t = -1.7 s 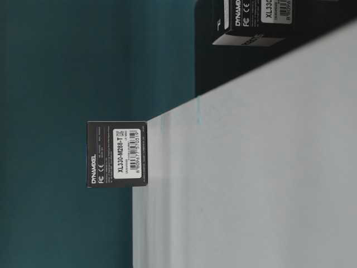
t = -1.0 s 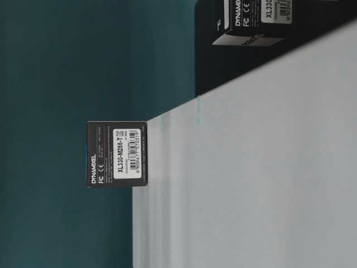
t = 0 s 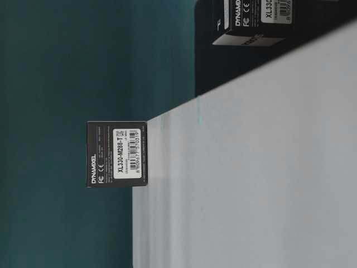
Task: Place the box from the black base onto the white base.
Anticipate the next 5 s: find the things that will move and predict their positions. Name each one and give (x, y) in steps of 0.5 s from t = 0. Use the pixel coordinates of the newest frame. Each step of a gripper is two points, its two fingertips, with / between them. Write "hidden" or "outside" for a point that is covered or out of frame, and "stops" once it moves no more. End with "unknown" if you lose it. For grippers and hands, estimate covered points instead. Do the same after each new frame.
black Dynamixel box: (254, 11) (254, 11) (254, 11) (254, 11) (254, 11) (253, 11) (227, 15) (154, 49) (58, 102) (93, 163) (112, 168)
black robot gripper: outside outside outside outside (276, 1)/(240, 20) (278, 0)/(250, 18) (255, 2)/(234, 22) (182, 40)/(171, 56) (89, 104)/(92, 109) (126, 163)/(118, 154) (144, 167)/(133, 158)

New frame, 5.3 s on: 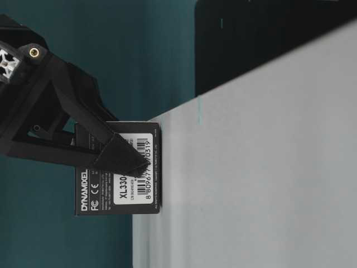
black robot gripper: (151, 165)/(139, 156) (150, 162)/(139, 155) (150, 162)/(139, 154) (109, 133)/(99, 129) (68, 104)/(58, 104) (44, 87)/(35, 89) outside outside outside outside outside

